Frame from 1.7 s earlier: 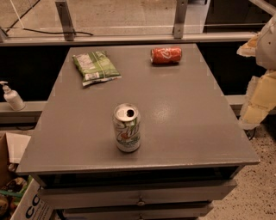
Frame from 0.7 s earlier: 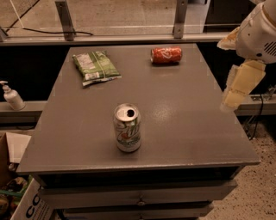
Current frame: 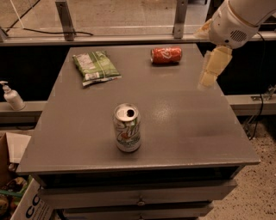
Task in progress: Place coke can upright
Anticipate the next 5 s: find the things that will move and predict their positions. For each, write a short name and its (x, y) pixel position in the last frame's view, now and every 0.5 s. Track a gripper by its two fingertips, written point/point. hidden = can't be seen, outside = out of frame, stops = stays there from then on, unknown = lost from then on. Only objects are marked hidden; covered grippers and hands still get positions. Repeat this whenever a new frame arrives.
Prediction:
robot gripper: (203, 88)/(194, 35) (192, 82)/(188, 32) (186, 79)/(184, 30) (179, 76)/(179, 29) (169, 72)/(171, 27) (162, 69)/(166, 27) (158, 68)/(165, 30) (153, 70)/(161, 34) (152, 71)/(159, 35) (152, 69)/(158, 39) (154, 64)/(157, 49)

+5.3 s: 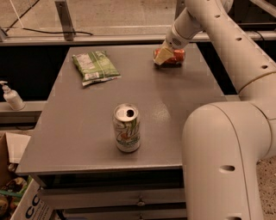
red coke can: (169, 56) (173, 58) (176, 59) (173, 60) (170, 61) (171, 64) (172, 68) (174, 69) (174, 72) (174, 76) (174, 77)
robot gripper: (157, 63)/(160, 50) (160, 64)/(163, 51) (163, 65)/(165, 52) (161, 64)/(163, 51) (160, 64)/(162, 49) (166, 65)/(167, 51) (171, 67)/(172, 53) (174, 65)/(177, 53) (175, 69)/(177, 57) (175, 73)/(178, 61) (175, 74)/(178, 63)

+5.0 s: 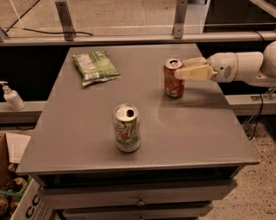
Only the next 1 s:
robot gripper: (175, 74)/(178, 63) (177, 76)/(179, 63) (181, 81)/(181, 64)

